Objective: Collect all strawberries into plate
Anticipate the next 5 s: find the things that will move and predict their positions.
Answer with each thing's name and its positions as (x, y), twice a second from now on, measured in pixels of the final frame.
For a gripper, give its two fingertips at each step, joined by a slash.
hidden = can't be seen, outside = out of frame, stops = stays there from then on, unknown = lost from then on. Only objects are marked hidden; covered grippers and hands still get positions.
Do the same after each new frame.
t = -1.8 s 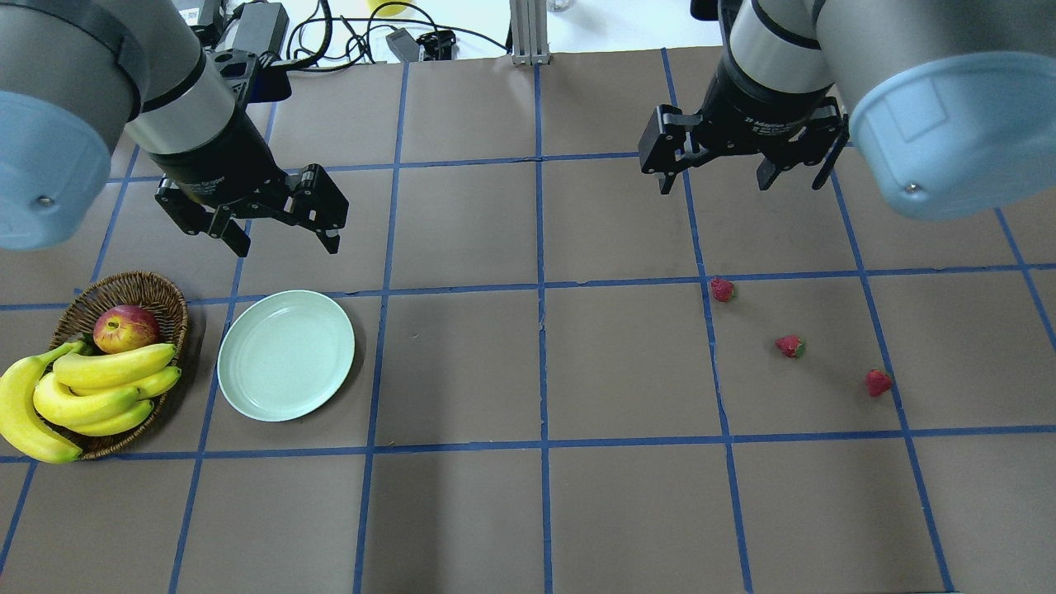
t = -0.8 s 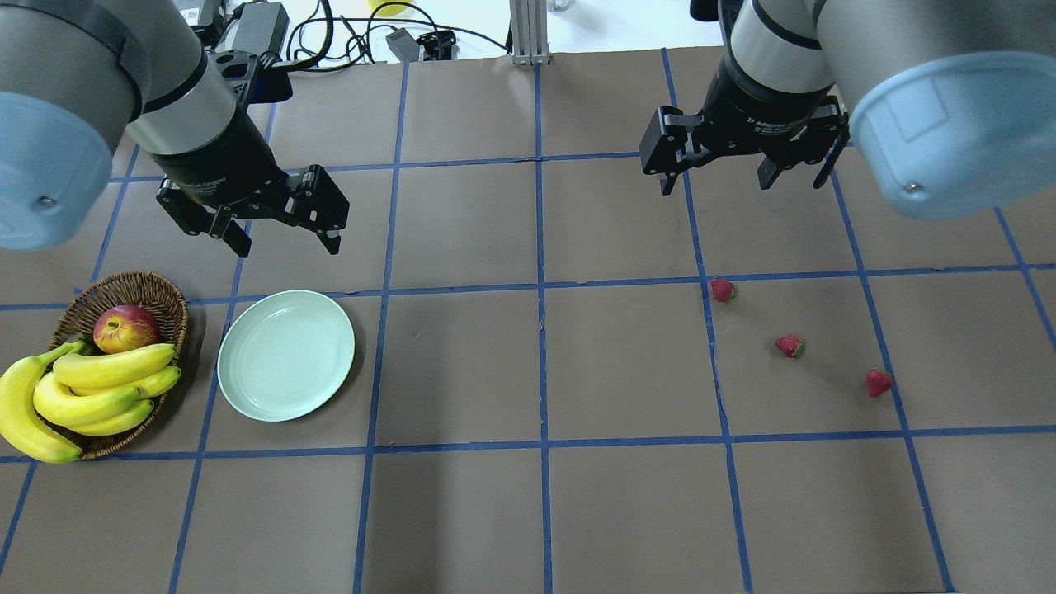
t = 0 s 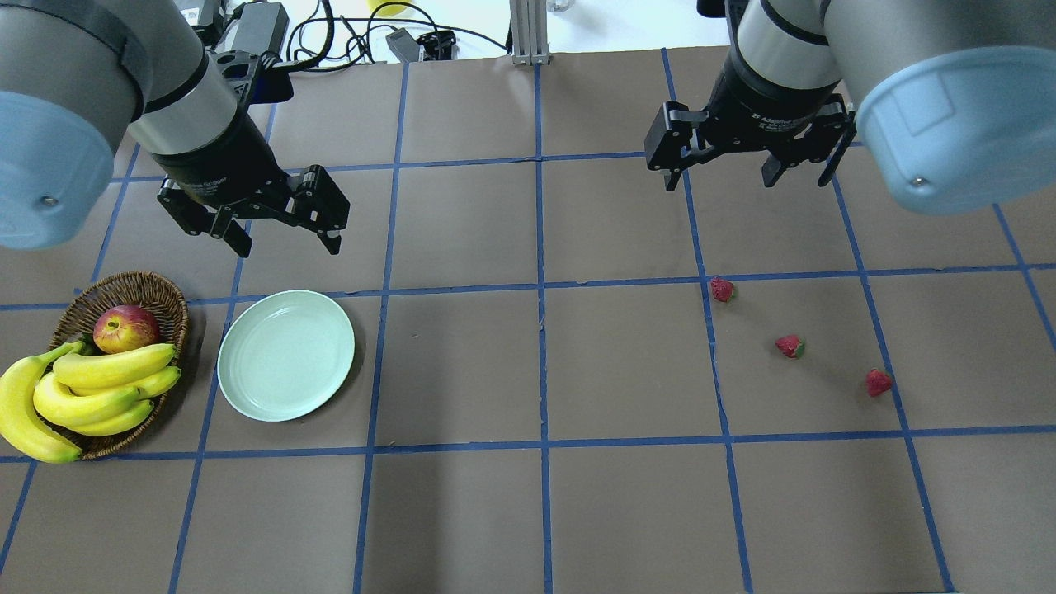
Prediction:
red strawberry: (723, 290) (723, 290) (723, 290) (723, 290) (724, 291) (725, 292) (692, 294) (622, 298) (552, 302) (526, 306) (523, 307)
robot's right gripper: (672, 183)/(760, 181) (669, 204)/(748, 203) (694, 239)/(763, 237) (708, 271)/(769, 270) (701, 286)/(759, 287) (703, 295)/(752, 296) (714, 291)/(735, 292) (661, 278)/(682, 281) (551, 300)/(572, 305) (518, 309)/(538, 315) (515, 309)/(539, 316)

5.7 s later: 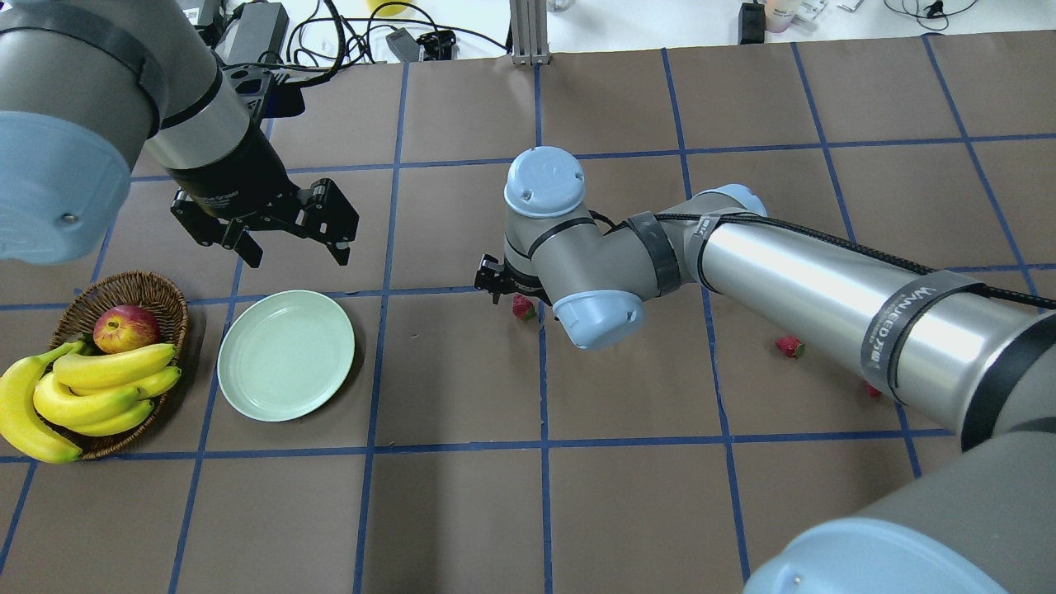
red strawberry: (790, 346) (790, 346) (790, 346) (790, 346) (790, 346) (790, 346) (793, 348) (772, 346) (689, 343) (543, 347) (472, 352)
robot's right gripper: (511, 291)/(568, 305) (616, 291)/(678, 291) (725, 317)/(785, 306) (765, 343)/(824, 333) (765, 353)/(814, 345) (766, 350)/(814, 342) (775, 349)/(805, 344) (772, 346)/(792, 343) (671, 332)/(691, 334) (533, 332)/(553, 338) (460, 348)/(479, 356)

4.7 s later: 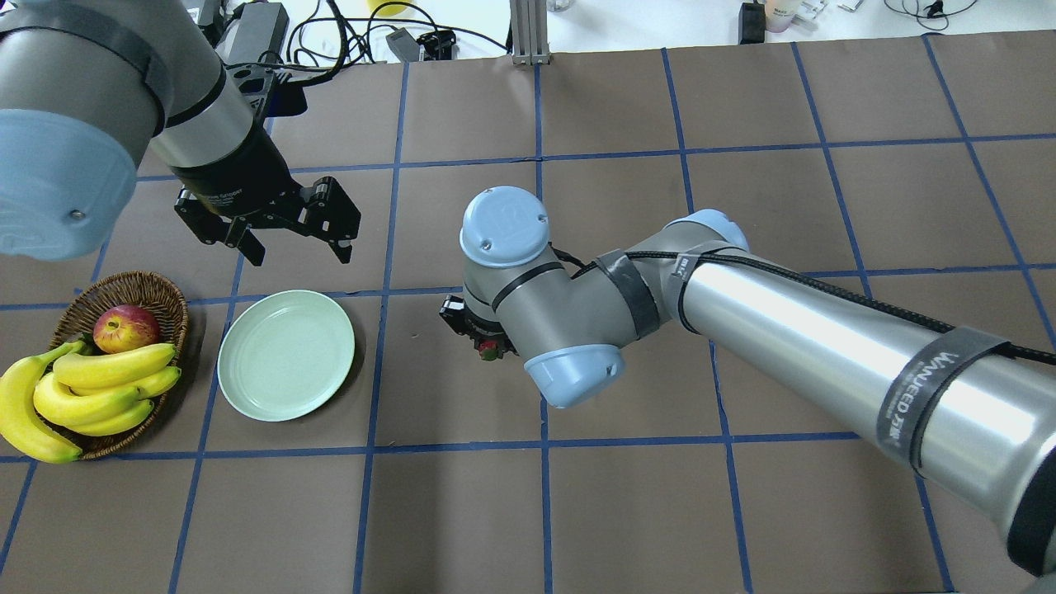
red strawberry: (488, 348) (463, 354) (464, 353) stops
robot's right gripper: (494, 338)/(513, 345) (455, 349)/(474, 357) (465, 348)/(483, 356) (464, 345)/(487, 356) (463, 329)/(517, 351) (558, 304)/(621, 314) (679, 327)/(745, 320) (792, 333)/(855, 321) (844, 362)/(903, 352) (842, 379)/(894, 372) (853, 388)/(895, 382)

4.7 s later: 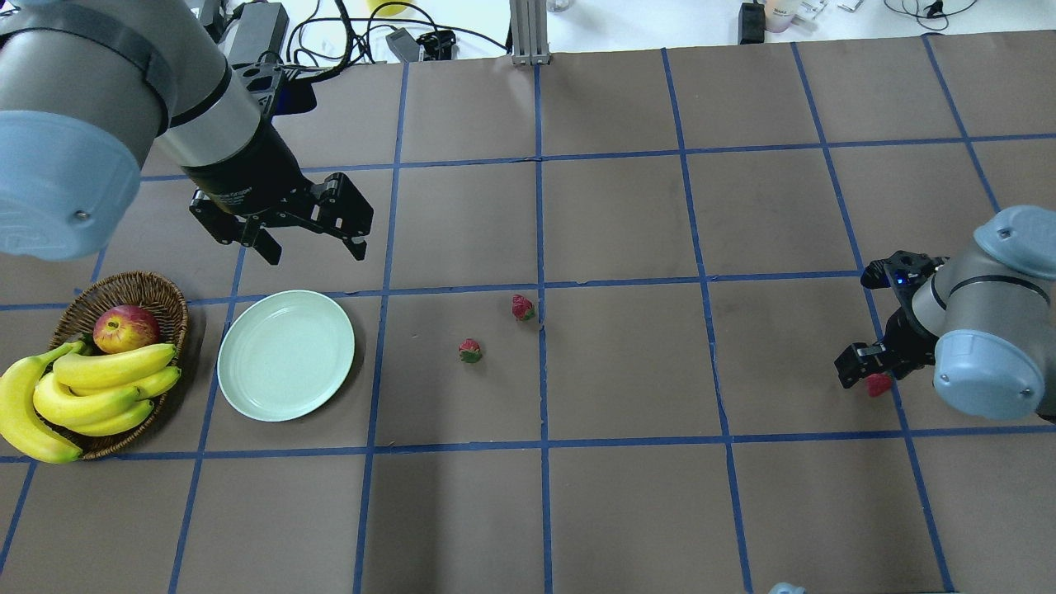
red strawberry: (878, 383) (878, 383) (872, 377) (790, 365) (638, 347) (527, 351) (445, 370) (418, 380) (427, 386) stops
robot's left gripper: (283, 259)/(361, 253) (283, 259)/(361, 254) (283, 260)/(361, 254) (274, 252)/(352, 246) (267, 244)/(346, 239) (268, 243)/(346, 238) (269, 233)/(348, 229) (256, 222)/(336, 217) (244, 222)/(326, 219) (239, 226)/(322, 223) (233, 236)/(316, 233)
robot's right gripper: (846, 383)/(894, 376) (858, 389)/(895, 384) (859, 380)/(881, 378) (753, 336)/(776, 336) (601, 336)/(624, 341) (482, 359)/(503, 368) (419, 368)/(439, 378) (412, 376)/(432, 386) (407, 373)/(442, 390) (402, 361)/(455, 386) (452, 299)/(516, 322)

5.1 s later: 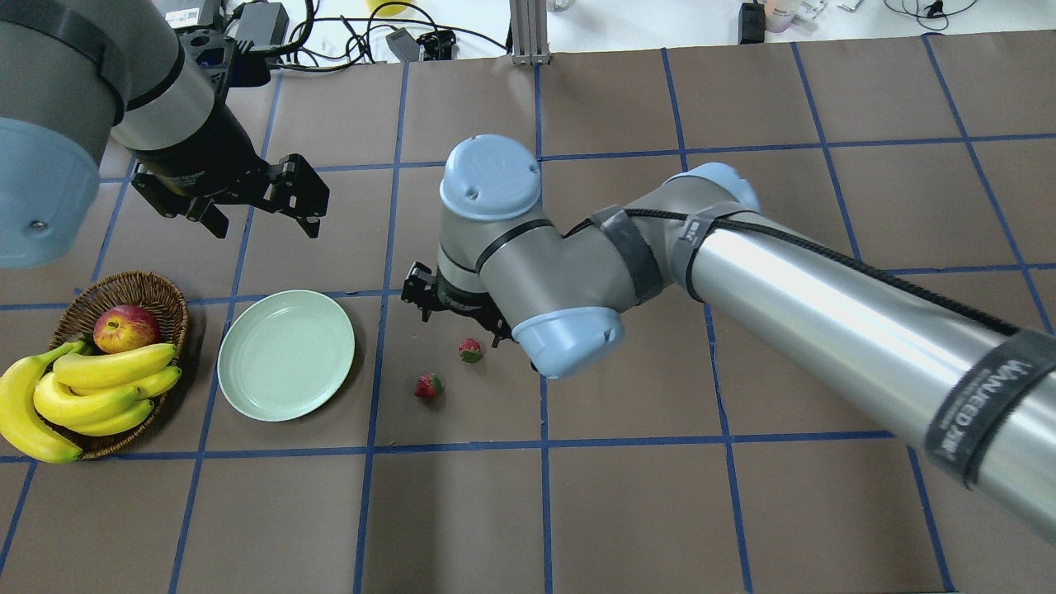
red strawberry: (427, 386) (427, 386) (427, 386) (427, 386) (426, 386) (419, 386) (410, 347) (356, 326) (300, 307) (297, 330) (290, 338)
robot's left gripper: (238, 241)/(320, 238) (296, 290)/(368, 284) (359, 342)/(424, 340) (382, 379)/(443, 376) (392, 392)/(448, 389) (408, 395)/(440, 392) (406, 359)/(429, 356) (330, 305)/(356, 304) (286, 322)/(310, 320) (277, 333)/(318, 328) (328, 320)/(388, 304)
robot's right gripper: (474, 286)/(539, 307) (583, 251)/(659, 256) (641, 172)/(731, 167) (661, 144)/(758, 140) (725, 111)/(824, 113) (728, 135)/(826, 133) (733, 170)/(832, 168) (772, 153)/(875, 148) (795, 143)/(895, 141) (788, 163)/(887, 155) (783, 158)/(883, 158)

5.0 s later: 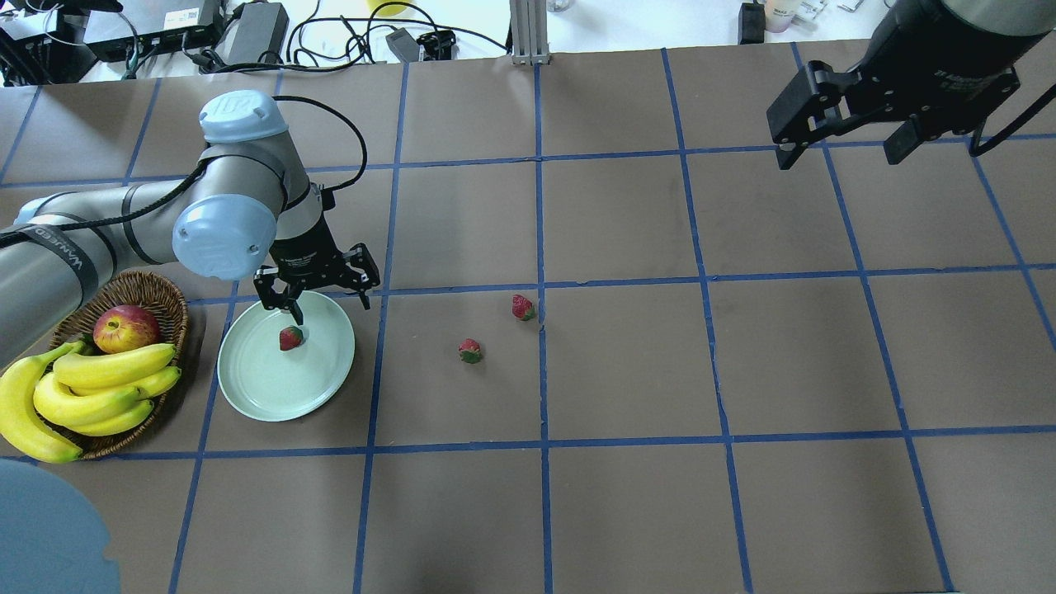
red strawberry: (470, 350) (470, 350) (470, 350) (470, 350) (470, 350) (440, 296) (347, 275) (323, 322) (329, 344) stops
robot's left gripper: (322, 320)/(382, 304) (398, 326)/(453, 302) (432, 352)/(484, 321) (440, 369)/(488, 339) (463, 363)/(482, 351) (439, 311)/(458, 303) (340, 283)/(361, 279) (293, 328)/(314, 323) (286, 322)/(347, 307) (360, 291)/(419, 272) (444, 304)/(494, 269)
robot's right gripper: (784, 158)/(883, 157) (770, 164)/(864, 164) (763, 154)/(853, 153) (767, 144)/(859, 144) (765, 151)/(857, 151) (766, 153)/(857, 153) (767, 163)/(859, 162) (764, 177)/(855, 175) (761, 187)/(852, 185) stops

